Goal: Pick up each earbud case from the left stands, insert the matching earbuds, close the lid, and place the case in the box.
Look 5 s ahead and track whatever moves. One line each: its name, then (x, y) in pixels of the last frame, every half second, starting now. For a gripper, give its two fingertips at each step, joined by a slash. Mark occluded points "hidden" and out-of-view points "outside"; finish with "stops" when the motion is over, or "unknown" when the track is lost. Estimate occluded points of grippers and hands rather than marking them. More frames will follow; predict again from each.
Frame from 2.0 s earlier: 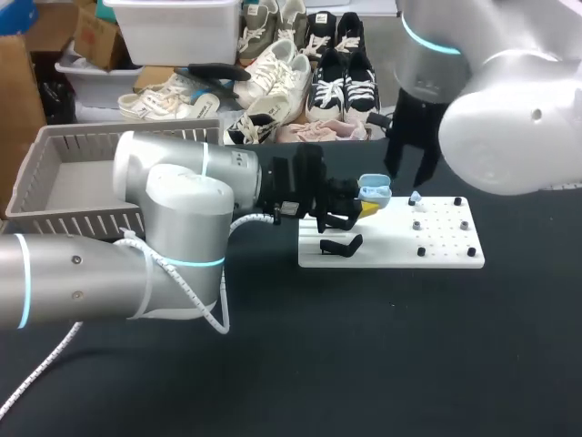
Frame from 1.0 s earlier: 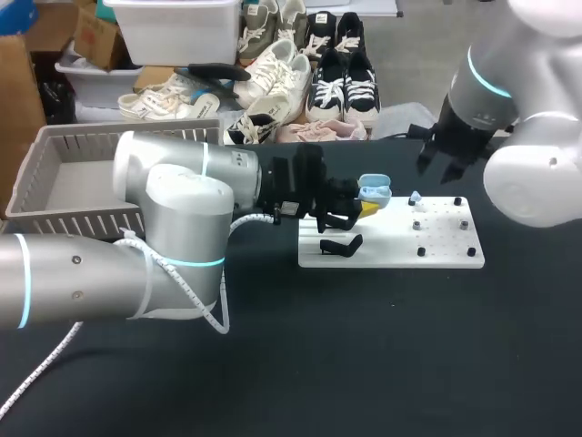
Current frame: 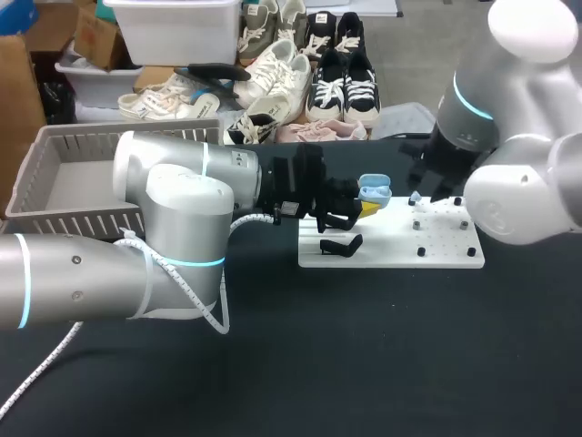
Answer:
light blue earbud: (416, 197) (416, 197) (416, 197) (416, 197) (416, 197) (416, 196) (416, 195) (416, 195) (413, 208) (425, 221) (423, 210)
robot's right gripper: (415, 191)/(433, 198) (413, 196)/(430, 203) (410, 196)/(425, 203) (409, 198)/(423, 204) (411, 198)/(422, 203) (411, 198)/(418, 202) (412, 194)/(420, 198) (413, 196)/(420, 200) (409, 208)/(417, 211) (421, 224)/(430, 228) (418, 212)/(427, 214)

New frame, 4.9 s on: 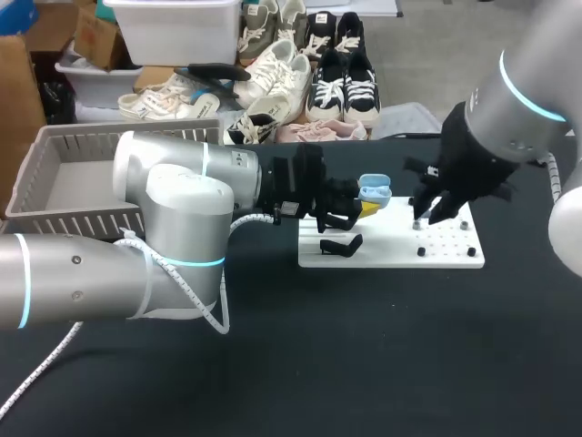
light blue earbud: (426, 216) (414, 188) (401, 179) (391, 182) (382, 186) (377, 184) stops
robot's right gripper: (420, 216)/(429, 219) (408, 187)/(417, 187) (396, 179)/(404, 178) (384, 181)/(392, 180) (376, 184)/(384, 182) (372, 183)/(380, 181) (370, 185)/(378, 183) stops

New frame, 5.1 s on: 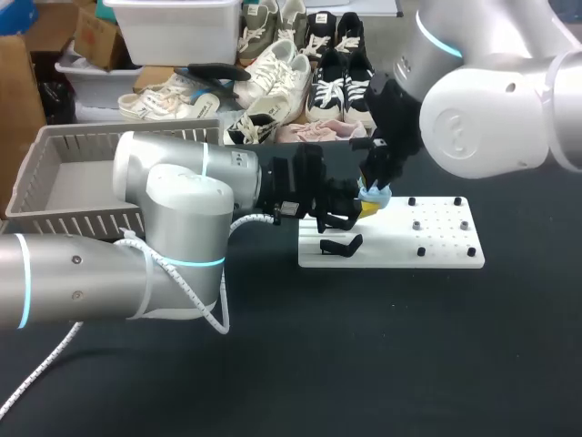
robot's right gripper: (369, 186)/(376, 185) (367, 188)/(375, 188) (367, 188)/(375, 188) (367, 190)/(375, 189) (369, 190)/(377, 189) (368, 190)/(376, 189) (365, 183)/(379, 182) (381, 158)/(397, 158) (383, 166)/(399, 167) (376, 175)/(391, 175) (373, 179)/(389, 179)

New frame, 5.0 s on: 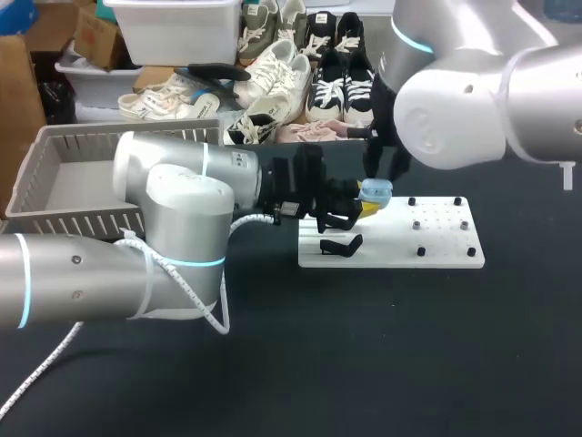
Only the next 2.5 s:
light blue earbud case: (376, 193) (376, 195) (376, 195) (322, 169) (258, 155) (191, 145)
robot's left gripper: (374, 195)/(377, 207) (374, 195)/(377, 207) (374, 195)/(377, 207) (322, 168)/(326, 179) (251, 150)/(256, 161) (186, 146)/(194, 157)
robot's right gripper: (373, 179)/(389, 179) (378, 170)/(394, 172) (418, 203)/(434, 210) (419, 223)/(435, 231) (411, 218)/(426, 225) (404, 215)/(418, 223)

